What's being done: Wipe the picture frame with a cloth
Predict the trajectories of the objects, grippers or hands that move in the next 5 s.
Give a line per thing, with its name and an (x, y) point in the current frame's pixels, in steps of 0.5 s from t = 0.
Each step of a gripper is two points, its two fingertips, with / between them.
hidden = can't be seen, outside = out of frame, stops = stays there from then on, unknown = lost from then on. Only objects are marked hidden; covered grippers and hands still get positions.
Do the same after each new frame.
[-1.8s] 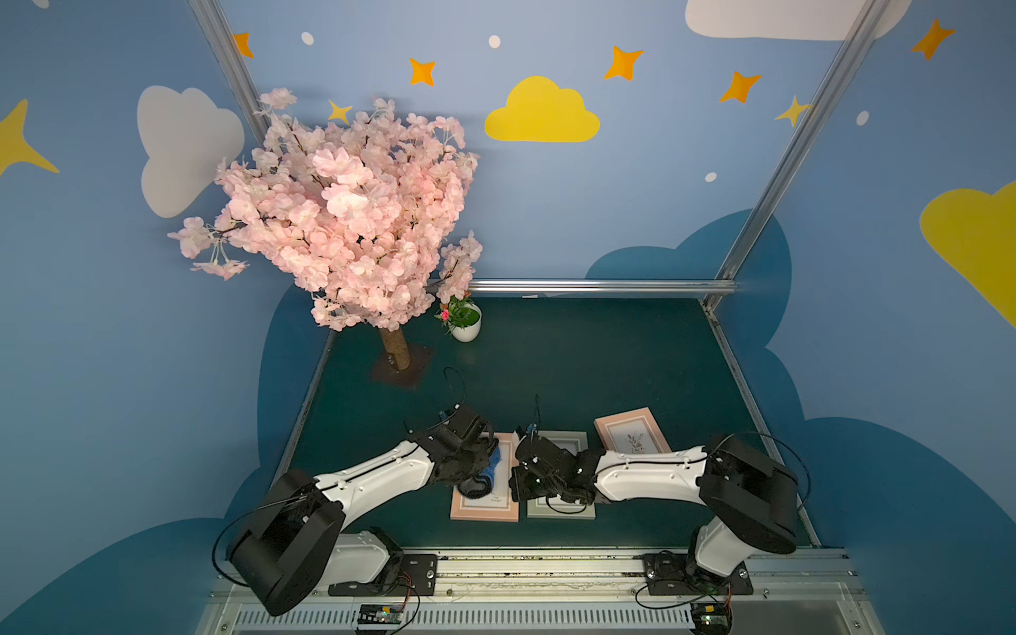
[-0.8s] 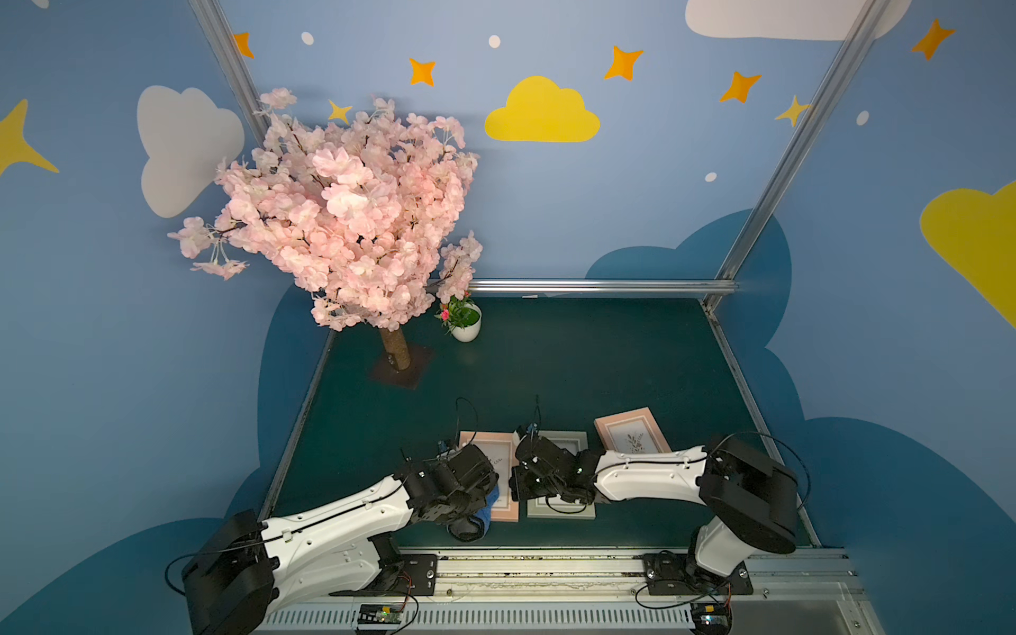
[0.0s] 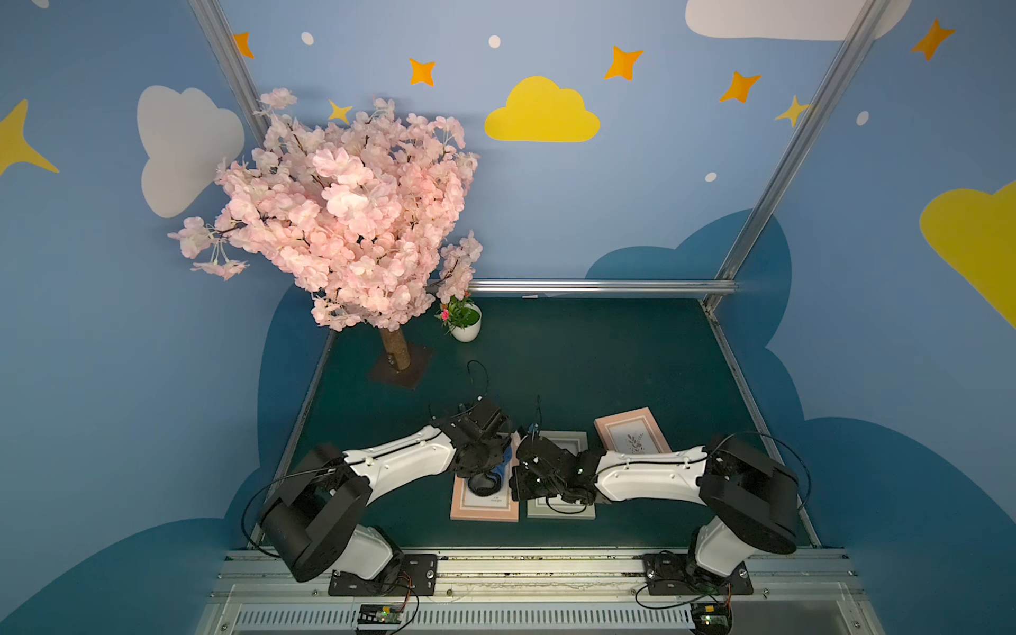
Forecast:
blue cloth with black trim: (491, 468) (489, 488) (485, 504) (485, 499) (491, 473) (488, 470) (483, 475) (478, 480) (479, 468) (472, 494) (468, 507)
robot's left gripper: (489, 461)/(490, 461) (491, 468)/(492, 468) (481, 506)/(483, 506) (484, 497)/(485, 497) (490, 461)/(492, 460) (485, 466)/(487, 466) (468, 503)/(470, 503) (473, 490)/(474, 489) (477, 459)/(478, 459) (472, 485)/(473, 484) (463, 504)/(465, 503)

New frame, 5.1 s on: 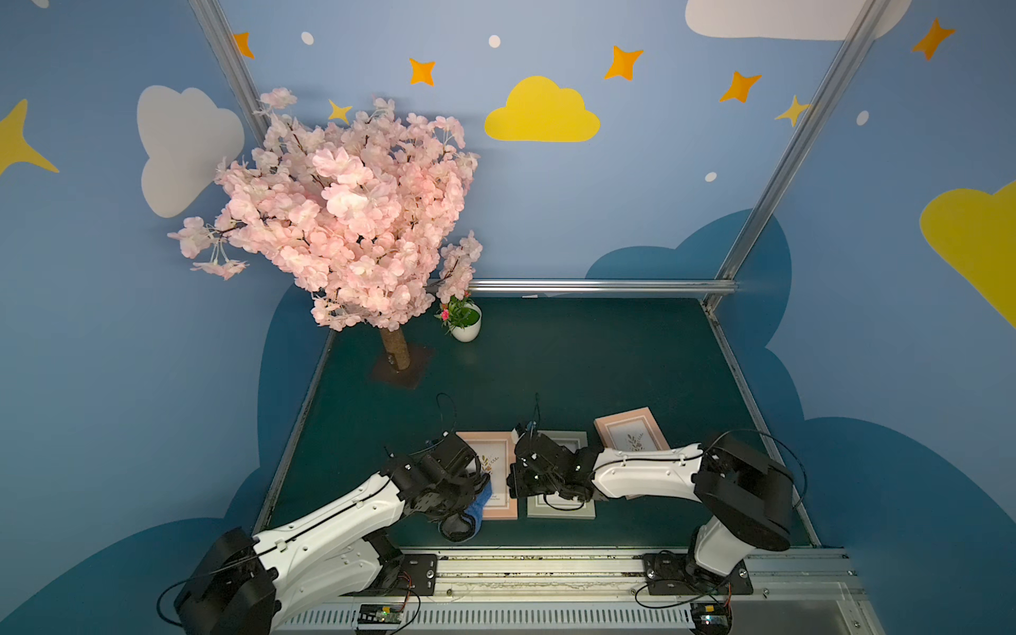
blue cloth with black trim: (467, 508) (476, 478) (479, 474) (475, 491) (468, 504) (472, 481) (474, 474) (467, 459) (479, 437) (528, 411) (560, 407)
robot's left gripper: (465, 502)/(467, 502) (476, 475)/(477, 475) (480, 461)/(481, 460) (479, 483)/(480, 483) (468, 501)/(469, 501) (472, 477)/(474, 477) (475, 468)/(476, 468) (465, 449)/(466, 449) (472, 431)/(474, 430) (533, 405)/(534, 405) (563, 398)/(563, 397)
robot's right gripper: (510, 483)/(510, 483) (509, 483)/(509, 483) (509, 483)/(509, 483) (509, 484)/(509, 484) (508, 484)/(508, 484) (508, 484)/(508, 484) (508, 483)/(508, 483) (506, 482)/(514, 481) (537, 447)/(558, 445) (577, 422)/(594, 426) (581, 394)/(587, 408)

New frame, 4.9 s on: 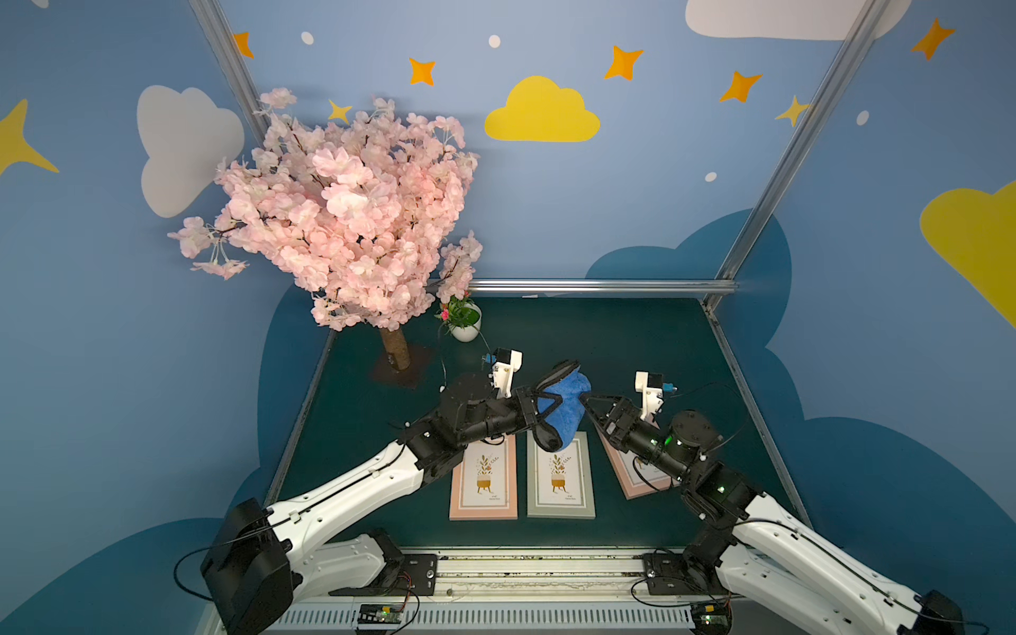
blue cloth with black trim: (559, 406) (564, 407) (570, 408) (575, 413) (589, 428) (601, 443) (591, 448) (579, 450) (568, 458) (568, 484) (572, 503)
robot's left gripper: (560, 399)/(560, 399) (570, 398)/(570, 398) (571, 400)/(571, 399) (566, 405)/(572, 402) (527, 417)/(550, 413) (526, 454)/(544, 453) (526, 467)/(541, 467) stops
robot's right gripper: (580, 396)/(589, 409) (579, 390)/(582, 404) (579, 394)/(580, 402) (581, 402)/(581, 403) (592, 418)/(593, 418) (609, 434)/(610, 434) (590, 433)/(591, 433) (580, 438)/(581, 438) (573, 446)/(574, 446) (572, 467)/(573, 467) (581, 494)/(582, 494)

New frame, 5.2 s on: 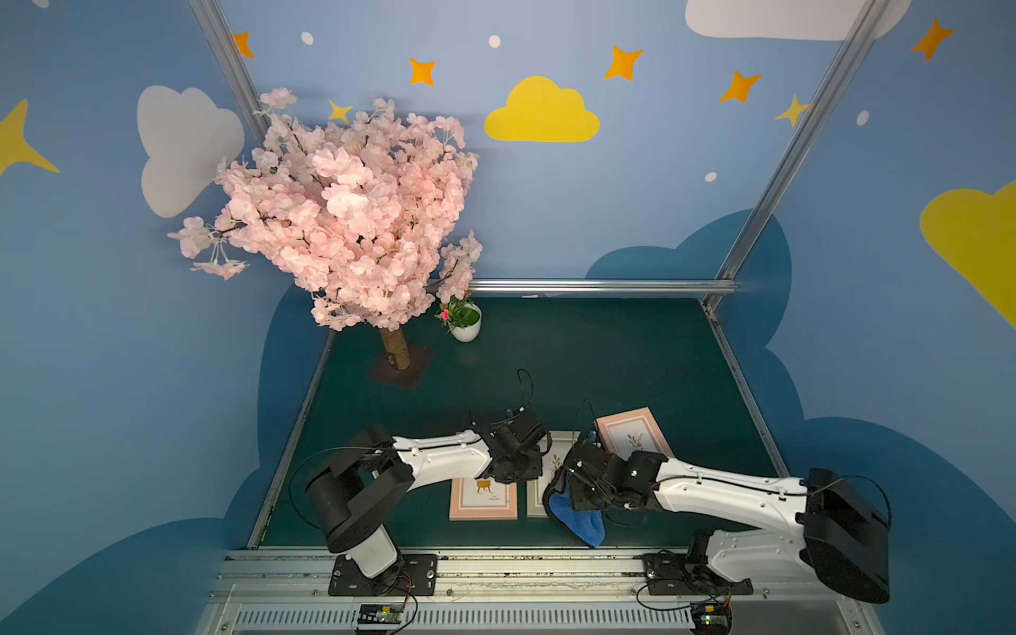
blue cloth with black trim: (575, 508) (573, 470) (572, 484) (570, 499) (569, 491) (569, 471) (571, 473) (573, 506) (572, 489) (569, 467) (568, 482)
robot's right gripper: (579, 493)/(580, 493) (579, 456)/(580, 456) (571, 444)/(572, 444) (570, 482)/(571, 482) (574, 490)/(575, 490) (570, 454)/(571, 454) (571, 460)/(572, 460) (576, 495)/(577, 495) (574, 479)/(575, 479) (569, 450)/(570, 450) (566, 473)/(567, 473)

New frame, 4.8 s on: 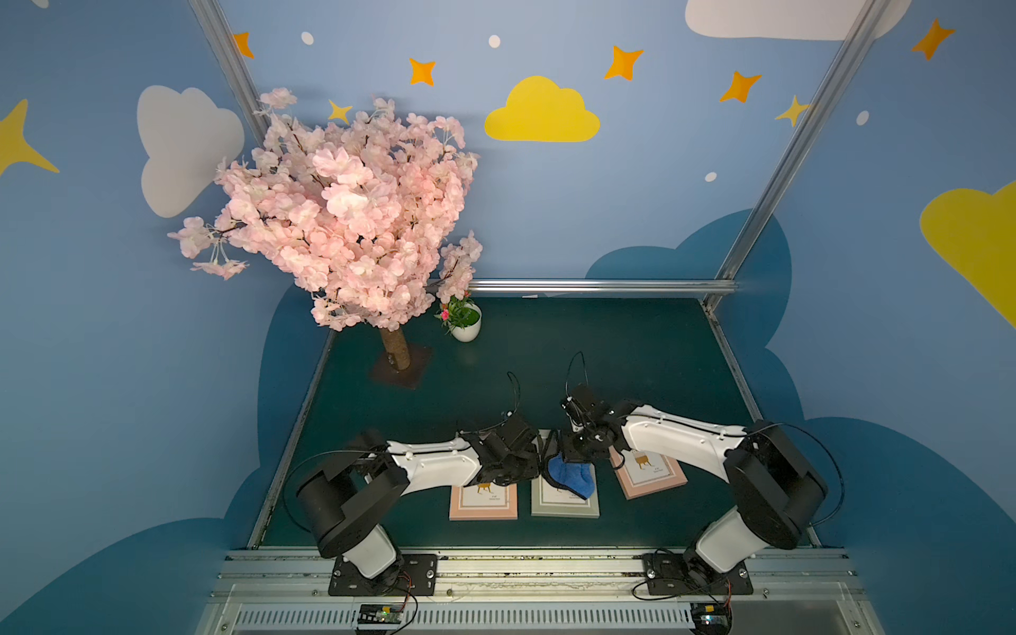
blue cloth with black trim: (568, 468) (567, 503) (567, 498) (562, 465) (567, 482) (572, 500) (571, 479) (567, 464) (571, 487) (573, 499) (567, 468)
robot's right gripper: (568, 456)/(569, 456) (566, 493)/(567, 492) (566, 485)/(567, 485) (561, 450)/(562, 450) (559, 454)/(560, 454) (572, 492)/(573, 492) (574, 470)/(575, 470) (568, 448)/(569, 448) (573, 484)/(574, 484) (577, 490)/(578, 489) (570, 450)/(571, 450)

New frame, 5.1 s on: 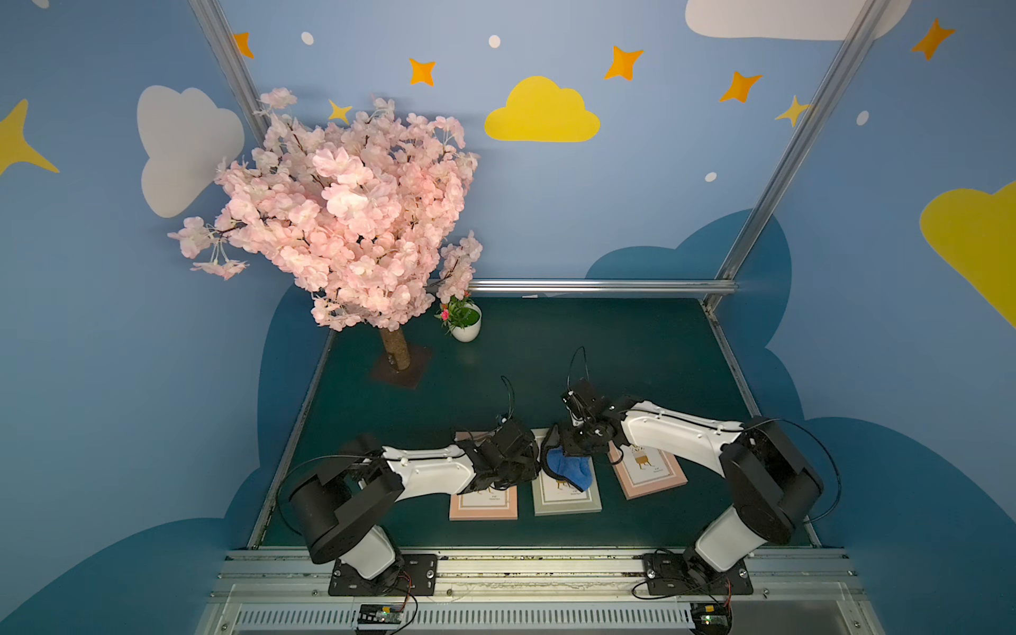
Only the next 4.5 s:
blue cloth with black trim: (565, 460) (569, 475) (574, 497) (573, 485) (566, 467) (568, 484) (583, 518) (583, 513) (576, 506) (579, 492)
robot's right gripper: (569, 446)/(570, 446) (572, 464)/(573, 464) (578, 492)/(579, 492) (576, 475)/(577, 474) (566, 447)/(567, 447) (567, 473)/(568, 473) (584, 498)/(585, 498) (581, 496)/(582, 496) (575, 492)/(576, 492) (581, 487)/(582, 487)

